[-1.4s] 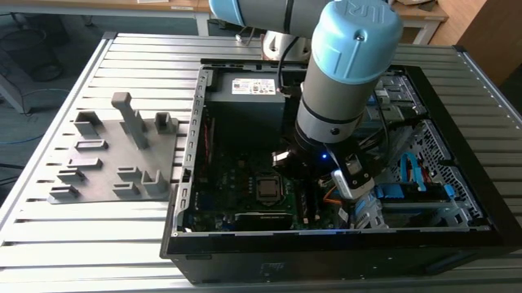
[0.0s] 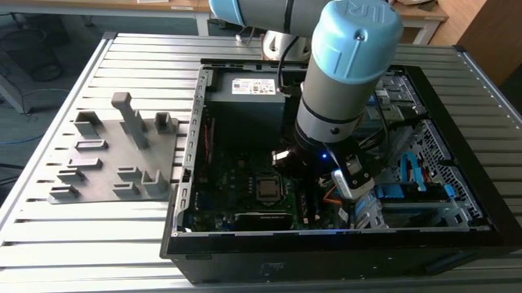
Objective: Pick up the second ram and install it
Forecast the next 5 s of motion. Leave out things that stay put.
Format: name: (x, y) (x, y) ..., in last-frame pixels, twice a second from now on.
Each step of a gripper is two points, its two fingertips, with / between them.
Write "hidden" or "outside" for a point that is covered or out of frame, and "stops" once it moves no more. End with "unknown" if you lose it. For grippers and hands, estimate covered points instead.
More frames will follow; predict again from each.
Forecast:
gripper: (305, 184)/(300, 184) (308, 178)/(302, 178) (307, 170)/(306, 170) (307, 168)/(307, 168) (307, 168)/(307, 168) (307, 168)/(307, 168) (306, 168)/(305, 168) (304, 166)/(304, 166) stops

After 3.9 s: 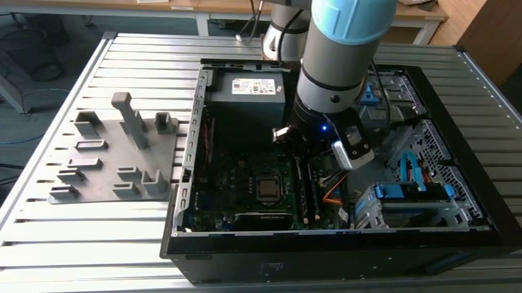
gripper: (303, 163)/(302, 163) (301, 162)/(301, 162) (301, 163)/(301, 163) (300, 163)/(300, 163) (301, 161)/(301, 161) (302, 160)/(301, 160) (302, 167)/(302, 167) (304, 176)/(303, 176) (305, 184)/(305, 184) (305, 189)/(305, 189) (305, 191)/(305, 191)

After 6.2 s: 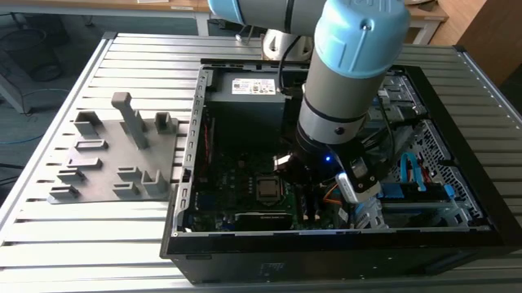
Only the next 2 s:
gripper: (305, 190)/(305, 190) (305, 185)/(305, 185) (304, 176)/(304, 176) (305, 171)/(305, 171) (305, 170)/(305, 170)

